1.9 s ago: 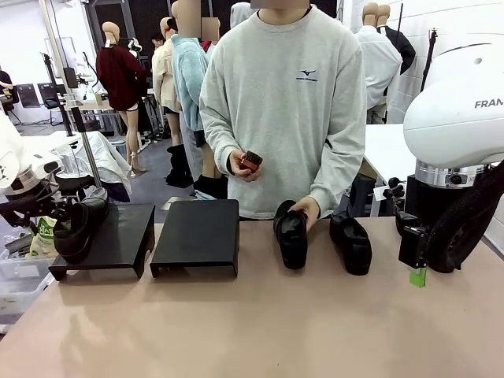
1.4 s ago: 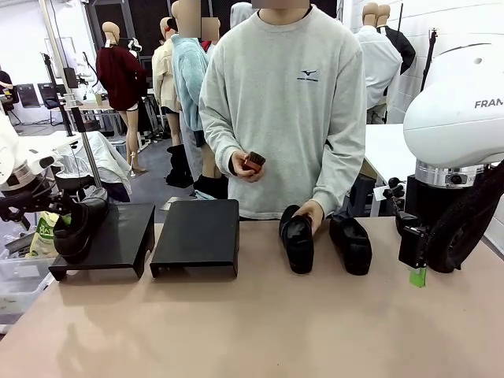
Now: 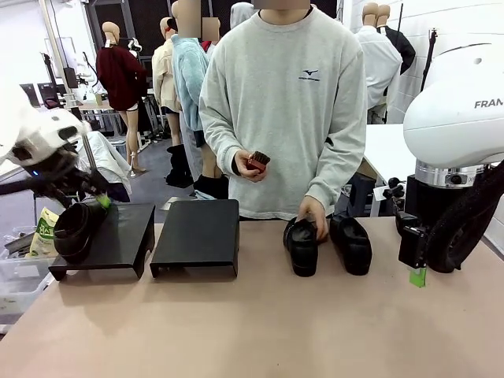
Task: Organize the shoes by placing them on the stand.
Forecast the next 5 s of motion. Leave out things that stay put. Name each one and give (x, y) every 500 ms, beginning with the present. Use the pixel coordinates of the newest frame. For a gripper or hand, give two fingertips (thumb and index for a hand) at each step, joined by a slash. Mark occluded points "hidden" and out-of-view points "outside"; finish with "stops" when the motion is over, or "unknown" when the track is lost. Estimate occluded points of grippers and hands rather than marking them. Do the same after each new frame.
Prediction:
black loafer: (352, 244) (352, 244) (352, 244) (352, 244) (352, 244) (352, 244) (352, 244) (351, 243) (339, 207) (307, 148) (283, 131)
hand on the right: (298, 220)/(320, 239) (310, 209)/(312, 215) (326, 217)/(337, 223) (323, 219)/(334, 224) (320, 202)/(320, 212) (324, 220)/(342, 221) (327, 233)/(361, 229) (325, 225)/(357, 224) (318, 190)/(343, 196) (317, 140)/(317, 165) (298, 127)/(291, 150)
robot's left gripper: (99, 198)/(63, 199) (115, 270)/(87, 269) (113, 277)/(85, 275) stops
robot's right gripper: (454, 268)/(417, 283) (454, 268)/(417, 283) (456, 265)/(419, 280) outside/(475, 227) (481, 199)/(455, 207) (483, 196)/(457, 204) (451, 208)/(430, 214) (439, 212)/(418, 220) (433, 224)/(411, 230) (434, 227)/(411, 231) (433, 234)/(409, 238)

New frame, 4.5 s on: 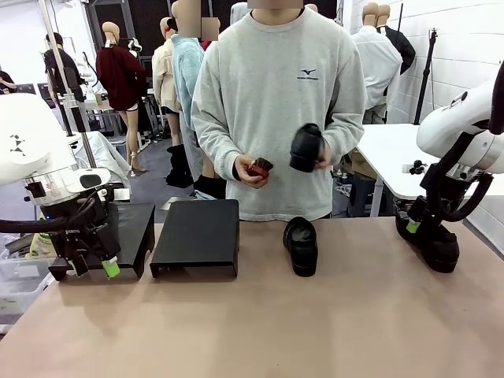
black loafer: (307, 148) (283, 131) (281, 137) (282, 139) (282, 141) (281, 140) (287, 142) (285, 138) (287, 135) stops
black lace-up shoe: (429, 241) (429, 241) (429, 241) (429, 241) (428, 241) (428, 241) (430, 231) (445, 214) (451, 219) (443, 233) (431, 247)
wooden shoe brush: (260, 168) (258, 170) (258, 171) (256, 171) (251, 164) (254, 146) (266, 134) (258, 134) (266, 127) (269, 124) (270, 123)
hand on the left: (254, 163)/(268, 177) (252, 165)/(266, 179) (251, 165)/(265, 181) (250, 165)/(264, 181) (242, 156)/(261, 172) (249, 128)/(259, 150) (267, 109)/(268, 129) (256, 109)/(259, 131) (267, 102)/(268, 121) (272, 102)/(273, 117) (273, 104)/(275, 117)
hand on the right: (317, 140)/(317, 165) (298, 127)/(291, 150) (296, 127)/(291, 152) (297, 128)/(293, 153) (296, 128)/(294, 153) (294, 128)/(293, 153) (301, 129)/(297, 154) (300, 127)/(296, 151) (301, 125)/(297, 149) (303, 125)/(299, 149) (305, 125)/(302, 150)
robot's right gripper: (434, 227)/(411, 231) (433, 234)/(409, 238) (432, 233)/(407, 239) (426, 240)/(405, 245) (421, 243)/(413, 245) (419, 244)/(418, 244) (421, 236)/(420, 237) (436, 212)/(434, 213) (439, 219)/(437, 219) (421, 241)/(419, 241) (416, 252)/(414, 252)

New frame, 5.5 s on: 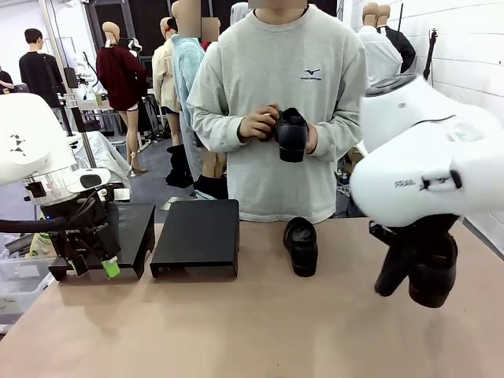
black lace-up shoe: (420, 261) (367, 274) (314, 288) (295, 294) (284, 299) (282, 299) (290, 298) (288, 310) (286, 315) stops
wooden shoe brush: (270, 121) (269, 111) (268, 101) (275, 100) (282, 98) (282, 92) (279, 99) (282, 100) (282, 96) (282, 92) (284, 86)
hand on the left: (275, 106)/(278, 116) (271, 96)/(274, 106) (267, 86)/(270, 96) (270, 92)/(282, 93) (274, 96)/(291, 89) (273, 92)/(289, 82) (273, 98)/(293, 91) (276, 99)/(296, 93) (274, 94)/(294, 86) (274, 87)/(290, 88) (275, 82)/(290, 85)
hand on the right: (307, 126)/(304, 150) (305, 126)/(302, 148) (304, 127)/(300, 145) (305, 125)/(284, 139) (307, 125)/(274, 134) stops
robot's right gripper: (412, 256)/(409, 256) (359, 273)/(357, 273) (296, 287)/(294, 287) (276, 297)/(274, 297) (267, 306)/(265, 307) (261, 300)/(259, 301) (272, 298)/(270, 299) (274, 316)/(272, 317) (277, 316)/(263, 319) (284, 288)/(249, 294) (287, 282)/(245, 290)

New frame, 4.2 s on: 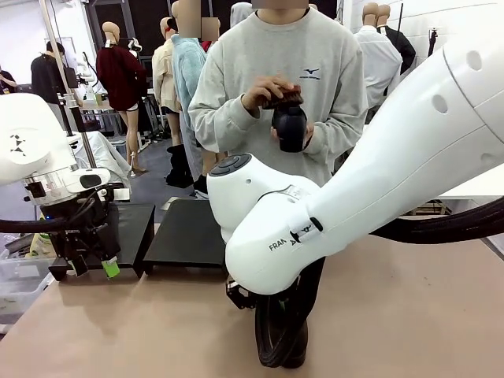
wooden shoe brush: (282, 95) (283, 89) (285, 83) (299, 106) (295, 95) (294, 93) (294, 93) (293, 94) (289, 95) (281, 95) (266, 97)
hand on the left: (272, 94)/(293, 86) (276, 83)/(287, 89) (275, 81)/(291, 83) (286, 92)/(310, 100) (283, 92)/(305, 90) (282, 91)/(303, 87) (281, 89)/(302, 87) (280, 87)/(302, 87) (280, 91)/(299, 90) (274, 94)/(290, 94) (253, 93)/(266, 97)
robot's left gripper: (113, 275)/(85, 273) (113, 275)/(84, 273) (113, 275)/(85, 273) (113, 275)/(84, 273) (133, 276)/(105, 275) (177, 293)/(139, 297) (213, 309)/(172, 310) (272, 312)/(229, 320) (278, 305)/(235, 316) (285, 307)/(243, 321) (285, 321)/(249, 326)
robot's right gripper: (281, 309)/(258, 314) (287, 281)/(245, 288) (288, 281)/(246, 288) (287, 276)/(245, 285) (343, 243)/(298, 252) (417, 247)/(366, 247) (413, 249)/(362, 252) stops

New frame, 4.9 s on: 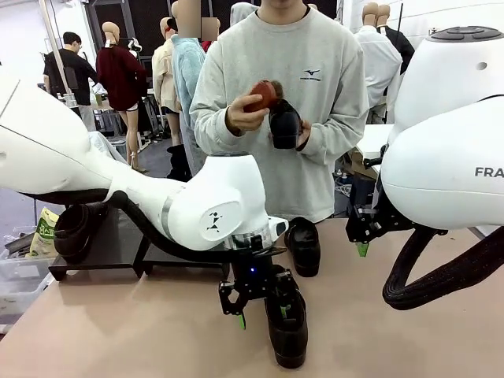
black loafer: (285, 124) (284, 114) (289, 109) (285, 109) (286, 104) (285, 107) (287, 109) (288, 110) (288, 110) (290, 108) (292, 114)
black lace-up shoe: (286, 316) (286, 316) (284, 317) (270, 316) (210, 289) (188, 282) (166, 250) (136, 213) (126, 211) (125, 212) (125, 215)
wooden shoe brush: (264, 96) (275, 100) (269, 142) (264, 105) (266, 138) (264, 101) (264, 109) (268, 120) (270, 110) (263, 159) (254, 149)
hand on the left: (250, 94)/(262, 98) (265, 89)/(280, 97) (262, 136)/(274, 134) (252, 99)/(266, 101) (257, 130)/(270, 130) (253, 94)/(265, 92) (253, 100)/(265, 99) (259, 109)/(271, 110) (261, 99)/(273, 102) (255, 151)/(270, 152) (245, 148)/(262, 148)
hand on the right: (302, 120)/(270, 136) (302, 116)/(274, 138) (306, 112)/(275, 127) (303, 113)/(273, 132) (304, 110)/(274, 129) (304, 112)/(274, 130) (305, 113)/(275, 132) (306, 114)/(277, 133) (306, 113)/(276, 132) (308, 113)/(276, 129) (310, 117)/(277, 129)
robot's left gripper: (284, 319)/(245, 325) (279, 324)/(260, 326) (270, 327)/(268, 327) (263, 326)/(261, 326) (196, 297)/(194, 297) (167, 285)/(166, 285) (154, 251)/(152, 251) (114, 225)/(112, 225) (105, 220)/(103, 220) (106, 223)/(104, 223) (107, 227)/(105, 227)

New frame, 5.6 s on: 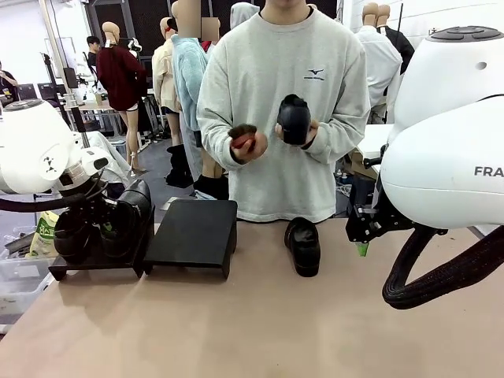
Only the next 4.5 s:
black loafer: (294, 120) (293, 119) (291, 119) (286, 119) (284, 118) (289, 122) (293, 128) (291, 128) (293, 131) (295, 134)
wooden shoe brush: (243, 135) (256, 139) (269, 143) (268, 141) (274, 145) (257, 145) (248, 150) (250, 152) stops
hand on the left: (232, 144)/(252, 143) (247, 143)/(267, 148) (262, 143)/(281, 154) (258, 146)/(281, 150) (266, 145)/(285, 155) (249, 144)/(268, 154) (238, 146)/(261, 155) (240, 147)/(262, 158) stops
hand on the right: (313, 121)/(278, 130) (311, 121)/(278, 132) (309, 121)/(278, 134) (304, 121)/(276, 135) (302, 121)/(278, 138) (306, 123)/(278, 138) (310, 124)/(278, 136) (310, 124)/(276, 137) (309, 122)/(278, 139) (308, 119)/(280, 142)
robot's left gripper: (108, 230)/(106, 230) (112, 229)/(96, 230) (121, 216)/(90, 217) (121, 211)/(87, 212) (121, 212)/(88, 213) (123, 211)/(90, 212) (148, 201)/(119, 204) (138, 209)/(109, 212) (149, 261)/(120, 257) (146, 264)/(117, 261)

